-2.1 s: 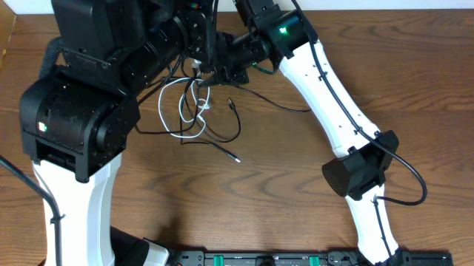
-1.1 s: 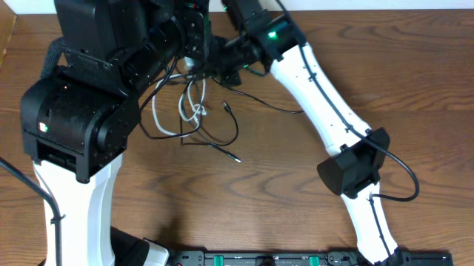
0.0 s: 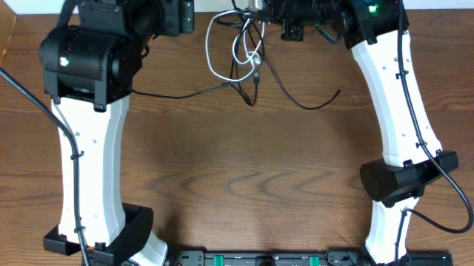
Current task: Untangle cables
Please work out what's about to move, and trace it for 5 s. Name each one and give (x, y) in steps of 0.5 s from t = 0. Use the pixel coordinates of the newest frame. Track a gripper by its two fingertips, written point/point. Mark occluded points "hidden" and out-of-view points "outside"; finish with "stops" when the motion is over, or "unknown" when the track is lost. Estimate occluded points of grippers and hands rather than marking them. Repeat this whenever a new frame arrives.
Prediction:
white cable: (236, 48) (241, 43) (240, 41) (235, 41) (224, 39) (203, 35) (183, 30) (162, 22) (178, 44) (199, 70) (231, 77)
long black USB cable: (256, 65) (263, 61) (263, 58) (261, 58) (259, 57) (257, 54) (251, 54) (242, 55) (228, 68) (213, 83) (238, 89)
thin short black cable: (236, 70) (243, 68) (236, 69) (225, 70) (212, 71) (195, 73) (172, 73) (144, 71) (163, 80) (189, 91) (221, 100)
robot's left gripper: outside outside/(190, 1) (186, 13)/(225, 35) (205, 22)/(229, 43) (209, 18)/(221, 26) (200, 14)/(202, 15) (164, 3)/(167, 4) outside outside outside (248, 8)/(250, 9)
robot's right gripper: (248, 15)/(248, 15) (247, 2)/(247, 2) outside outside outside outside outside outside outside (299, 13)/outside (261, 52)/(259, 33)

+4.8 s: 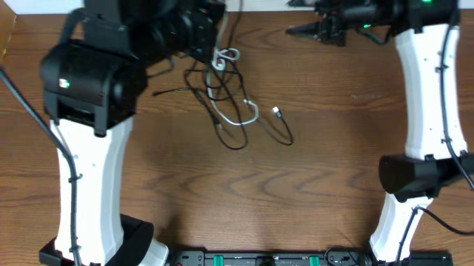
white cable: (227, 75) (236, 80) (231, 80) (245, 47) (263, 15) (243, 24) (237, 19) (237, 9) (161, 76) (105, 131) (127, 138)
long black USB cable: (228, 92) (250, 85) (244, 89) (270, 61) (301, 50) (328, 51) (333, 52) (333, 52) (350, 68) (372, 82) (400, 83)
thin short black cable: (216, 100) (226, 100) (219, 103) (194, 88) (153, 67) (118, 60) (83, 61) (48, 63) (52, 77) (59, 95) (70, 118)
robot's left gripper: (228, 9)/(230, 10) (241, 0)/(243, 1) (232, 5)/(234, 6) (200, 6)/(202, 7) outside outside outside outside outside outside outside
robot's right gripper: (283, 34)/(283, 14) (252, 57)/(249, 40) (241, 50)/(241, 50) (285, 10)/(285, 10) outside outside outside outside outside outside outside

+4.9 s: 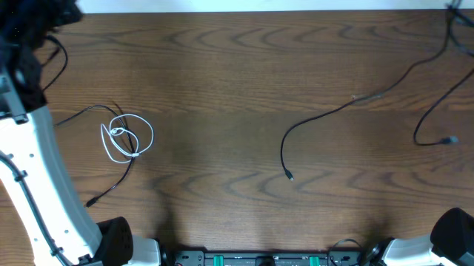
long black USB cable: (407, 85) (370, 78) (344, 78) (317, 78) (290, 78) (289, 73) (285, 68) (284, 71) (285, 72) (284, 73) (287, 76)
robot's left gripper: outside outside outside (252, 20)/(258, 23) (254, 23)/(258, 25) (253, 24)/(258, 27) (258, 29)/(262, 32) (253, 26)/(254, 27) (217, 8)/(232, 15) (241, 26)/(248, 31) (256, 32)/(257, 33)
robot's right gripper: outside outside (297, 15)/(297, 15) (285, 9)/(285, 9) (289, 3)/(289, 3) outside outside outside outside outside (286, 1)/(286, 1)

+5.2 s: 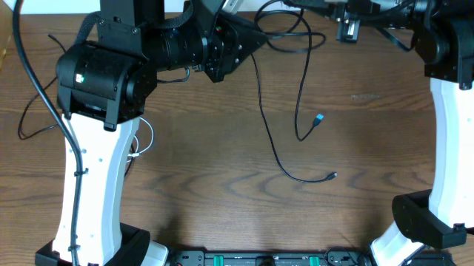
long black USB cable: (289, 77) (288, 75) (284, 72) (280, 71) (278, 70) (287, 72) (296, 78) (301, 96) (304, 103) stops
robot's left gripper: (253, 27)/(264, 39) (252, 28)/(267, 45) (227, 9)/(249, 29) (236, 9)/(255, 30) (228, 6)/(249, 27) (224, 13)/(235, 22) (215, 5)/(241, 27) (215, 7)/(240, 28) (215, 8)/(240, 29) (207, 5)/(234, 27) (207, 5)/(234, 27)
robot's right gripper: (284, 2)/(284, 2) (279, 1)/(279, 1) outside outside outside outside outside (341, 0)/outside (300, 56)/(305, 36) (291, 86)/(292, 74) (272, 129)/(271, 118)

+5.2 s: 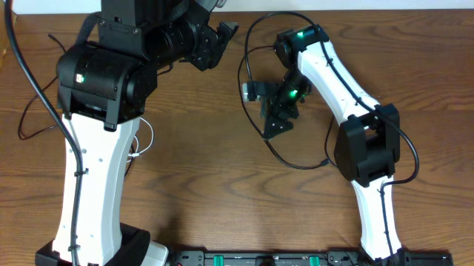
robot's left gripper: (207, 5)/(234, 27) (201, 5)/(230, 28) (201, 5)/(230, 28) (201, 5)/(230, 28) (201, 5)/(230, 27) (200, 5)/(229, 27) (194, 5)/(225, 29) stops
robot's right gripper: (266, 137)/(263, 116) (252, 119)/(256, 91) (260, 102)/(273, 77) (257, 122)/(267, 98) (249, 127)/(260, 102) (238, 126)/(250, 104) (238, 124)/(250, 105) (242, 117)/(246, 111) (240, 115)/(244, 108) (242, 111)/(242, 111) (255, 88)/(256, 86)

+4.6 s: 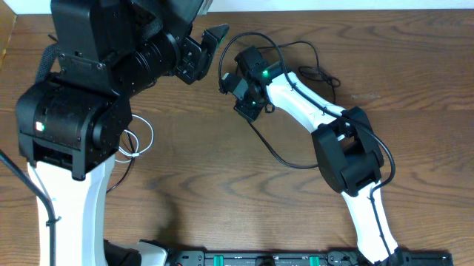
long black USB cable: (304, 103) (304, 103) (304, 103) (304, 103) (304, 103) (306, 103) (320, 101) (347, 98) (415, 92) (415, 137) (415, 138)
robot's left gripper: (194, 3)/(225, 27) (194, 3)/(225, 27) (195, 3)/(225, 27) (195, 3)/(226, 27) (195, 4)/(225, 28) (195, 4)/(225, 28) (196, 4)/(226, 27) (205, 2)/(233, 24) outside/(235, 19) outside/(235, 20) outside/(234, 11)
robot's right gripper: (241, 110)/(241, 110) (258, 87)/(268, 76) (270, 82)/(277, 69) (306, 90)/(310, 67) (310, 82)/(313, 67) (314, 76)/(314, 76) (360, 65)/(360, 65) (409, 49)/(409, 49) outside outside (407, 45)/(424, 34)

